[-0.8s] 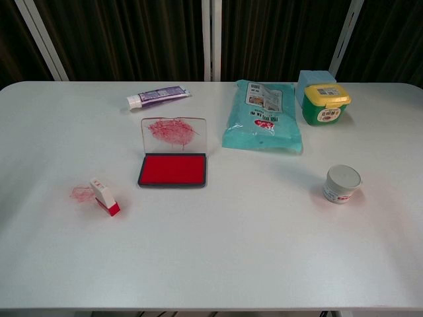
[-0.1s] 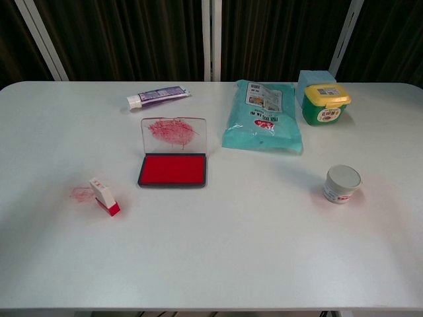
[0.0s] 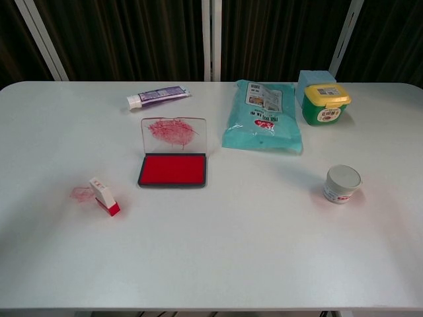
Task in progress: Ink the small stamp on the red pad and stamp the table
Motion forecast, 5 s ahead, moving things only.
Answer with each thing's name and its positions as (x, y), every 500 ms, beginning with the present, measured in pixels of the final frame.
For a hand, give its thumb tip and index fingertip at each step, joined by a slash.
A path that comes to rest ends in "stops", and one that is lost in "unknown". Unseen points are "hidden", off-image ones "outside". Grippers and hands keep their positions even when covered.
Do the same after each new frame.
small white and red stamp: (105, 197) (105, 197) (105, 197) (105, 197) (106, 196) (106, 195) (104, 195) (114, 174) (165, 147) (175, 157) (176, 160)
silver and black robot hand: outside outside (80, 203)/(117, 165) (95, 204)/(119, 183) (98, 199)/(113, 184) (101, 199)/(111, 187) (101, 199)/(106, 188) (113, 177)/(117, 164) (165, 148)/(168, 134) (176, 157)/(178, 144) (178, 163)/(180, 149)

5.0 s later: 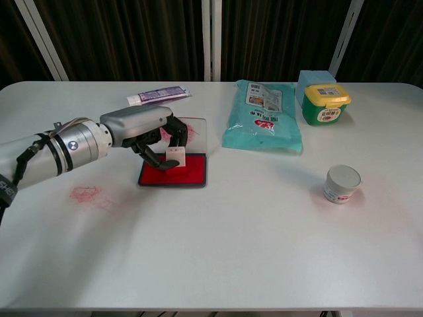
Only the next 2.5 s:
small white and red stamp: (176, 160) (151, 143) (62, 170) (75, 186) stops
silver and black robot hand: (178, 163)/(180, 149) (153, 144)/(154, 131) (63, 172)/(64, 158) (75, 188)/(79, 174) (75, 187)/(83, 174) (69, 188)/(91, 160)

